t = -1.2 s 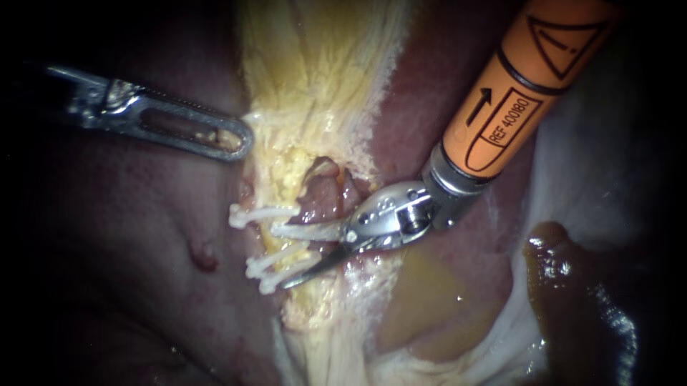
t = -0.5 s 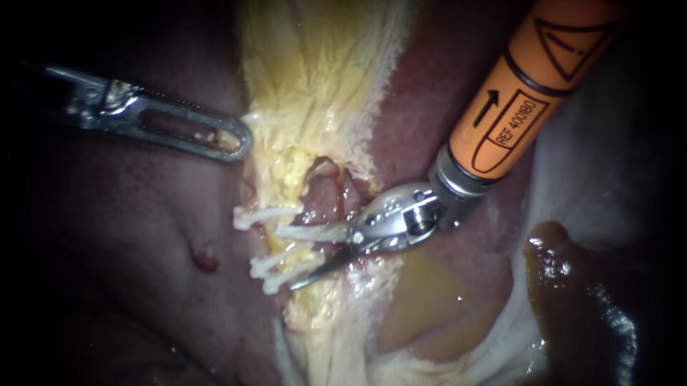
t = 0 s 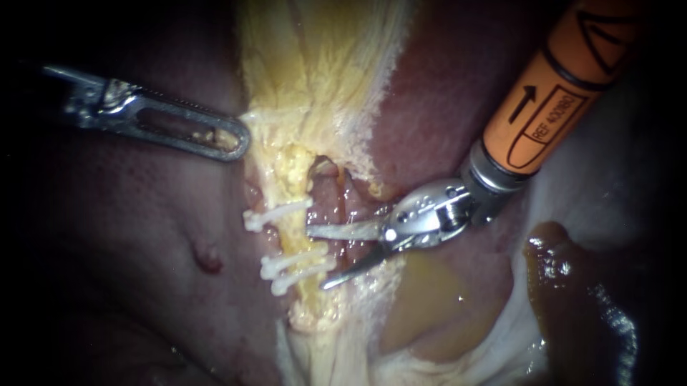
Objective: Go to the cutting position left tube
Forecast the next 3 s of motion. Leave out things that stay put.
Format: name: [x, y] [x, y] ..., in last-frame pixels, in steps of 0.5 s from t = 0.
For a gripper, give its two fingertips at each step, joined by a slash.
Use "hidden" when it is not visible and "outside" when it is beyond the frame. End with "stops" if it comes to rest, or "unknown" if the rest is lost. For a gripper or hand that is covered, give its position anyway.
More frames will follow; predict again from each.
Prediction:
right gripper: [307, 231]/[321, 287] [310, 222]/[325, 279] [306, 214]/[314, 269] [280, 226]/[287, 281] [250, 229]/[256, 282] [236, 235]/[245, 289] [230, 244]/[239, 298]

